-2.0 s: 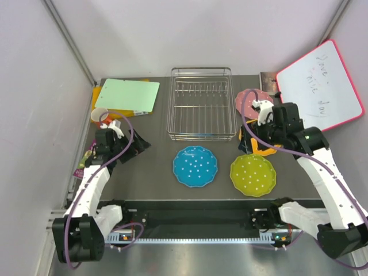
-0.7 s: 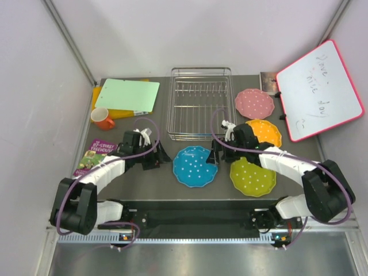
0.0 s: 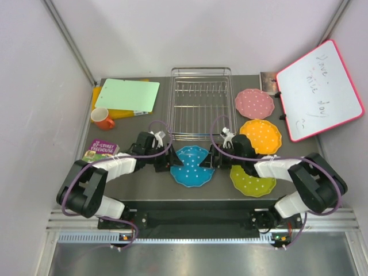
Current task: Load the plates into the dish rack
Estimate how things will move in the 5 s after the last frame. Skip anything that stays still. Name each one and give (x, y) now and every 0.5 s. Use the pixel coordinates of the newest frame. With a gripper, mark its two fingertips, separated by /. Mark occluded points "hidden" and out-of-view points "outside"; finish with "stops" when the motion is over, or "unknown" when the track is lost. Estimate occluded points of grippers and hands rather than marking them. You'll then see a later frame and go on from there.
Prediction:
blue dotted plate: (193, 166) (191, 164) (189, 168) (187, 167) (187, 166) (193, 101) hidden hidden (235, 73) (232, 75) (228, 80)
robot's left gripper: (173, 169)/(183, 165) (172, 169)/(181, 166) (171, 169)/(180, 166) (171, 171)/(180, 169) (167, 173)/(180, 170) (146, 123)/(162, 126) (132, 120)/(149, 121) (130, 121)/(146, 119) (130, 125)/(145, 122) stops
robot's right gripper: (200, 165)/(211, 165) (199, 163)/(208, 163) (193, 172)/(201, 172) (188, 169)/(193, 169) (191, 165)/(193, 165) (199, 101)/(202, 99) (230, 70)/(234, 70) (237, 72)/(241, 72) (234, 73)/(237, 73) (230, 74)/(233, 74) (228, 82)/(231, 82)

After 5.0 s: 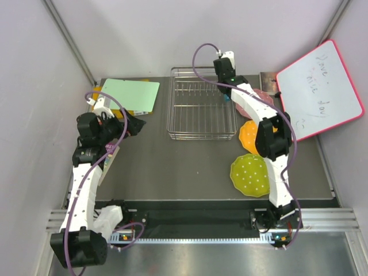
robot's left gripper: (130, 124)/(144, 121) (130, 125)/(145, 121) (130, 124)/(145, 121) (131, 125)/(145, 122) (131, 125)/(145, 121) (131, 124)/(145, 121) (149, 119)/(163, 124) (208, 171)/(208, 171) (218, 188)/(218, 188) (233, 186)/(233, 186) (239, 192)/(239, 192)
robot's right gripper: (227, 83)/(231, 83) (226, 82)/(231, 82) (227, 86)/(233, 85) (229, 85)/(232, 85) (226, 93)/(233, 93) (225, 96)/(234, 95) (252, 71)/(276, 69) (278, 140)/(290, 134) (272, 169)/(277, 163) (268, 174)/(271, 170) (267, 171)/(269, 168)

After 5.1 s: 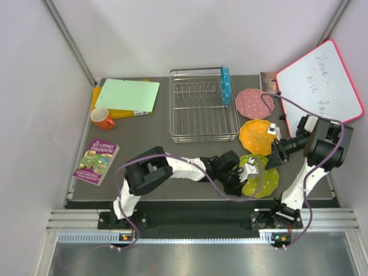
green dotted plate: (258, 176) (255, 175) (254, 175) (263, 159) (280, 123) (256, 73) (219, 41) hidden hidden hidden hidden
robot's left gripper: (241, 194)/(241, 194) (241, 199)/(241, 199) (241, 200)/(241, 200) (237, 189)/(237, 189) (208, 153)/(208, 153) (183, 142)/(183, 142) (167, 133)/(167, 133) (161, 133)/(161, 133) stops
robot's right gripper: (265, 169)/(267, 166) (259, 168)/(260, 166) (255, 176)/(255, 175) (262, 172)/(262, 172) (287, 127)/(288, 126) (266, 78)/(269, 77) (225, 43)/(229, 42) (216, 57)/(219, 57) (215, 72)/(218, 72) (213, 79)/(215, 78) (213, 78)/(216, 77)

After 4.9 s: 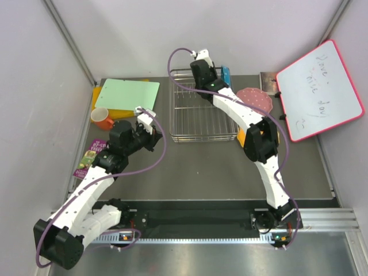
green dotted plate: hidden hidden (214, 79) (214, 81) (213, 82) hidden (217, 87) stops
robot's left gripper: (162, 134)/(162, 134) (163, 134)/(163, 134) (164, 134)/(164, 134) (164, 136)/(164, 136) (164, 136)/(164, 136) (164, 138)/(164, 138) (163, 136)/(165, 138) (171, 124)/(171, 124) (238, 138)/(236, 158) (267, 139)/(267, 149) (266, 149)/(266, 149)
robot's right gripper: (213, 78)/(216, 77) (213, 78)/(216, 77) (218, 80)/(221, 79) (217, 80)/(220, 79) (215, 85)/(218, 84) (213, 87)/(220, 85) (214, 65)/(224, 63) (270, 74)/(292, 71) (289, 113)/(311, 113) (298, 123)/(319, 124) (299, 124)/(313, 126)

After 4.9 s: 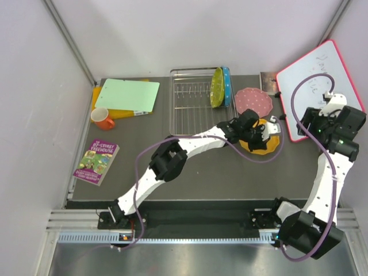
orange dotted plate: (258, 136) (258, 137) (252, 162) (242, 175) (236, 175) (237, 175) (242, 178) (251, 176) (257, 164) (265, 111) (230, 71)
robot's left gripper: (266, 149)/(266, 149) (262, 153)/(262, 153) (252, 175)/(252, 175) (223, 177)/(223, 178) (209, 160)/(212, 169) (209, 179)/(209, 179) (224, 192)/(224, 192) (234, 193)/(234, 193) (226, 176)/(227, 177) (188, 120)/(195, 126) (124, 104)/(140, 107)
robot's right gripper: (299, 124)/(313, 126) (299, 124)/(312, 126) (290, 129)/(307, 130) (274, 150)/(282, 148) (268, 162)/(273, 159) (253, 165)/(255, 163) (251, 167)/(253, 166) (250, 172)/(251, 172) (258, 165)/(258, 165) (285, 103)/(287, 101) (238, 69)/(241, 68)

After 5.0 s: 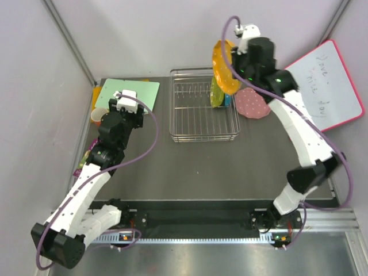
orange dotted plate: (227, 67) hidden hidden hidden hidden hidden hidden (209, 86) (212, 88) stops
robot's left gripper: (124, 105)/(140, 108) (121, 117)/(137, 119) (124, 118)/(140, 120) (126, 119)/(141, 121) (128, 119)/(143, 122) (129, 120)/(144, 122) (129, 120)/(144, 123) (129, 121)/(144, 123) (131, 121)/(146, 124) (147, 117)/(148, 118) (164, 117)/(164, 117)
robot's right gripper: (233, 66)/(237, 65) (211, 63)/(215, 62) (213, 69)/(216, 69) (210, 78)/(213, 78) (211, 77)/(214, 76) (213, 76)/(216, 76) (212, 78)/(215, 77) (210, 86)/(213, 86) (206, 69)/(216, 67) (265, 47)/(272, 47) (252, 97)/(252, 97)

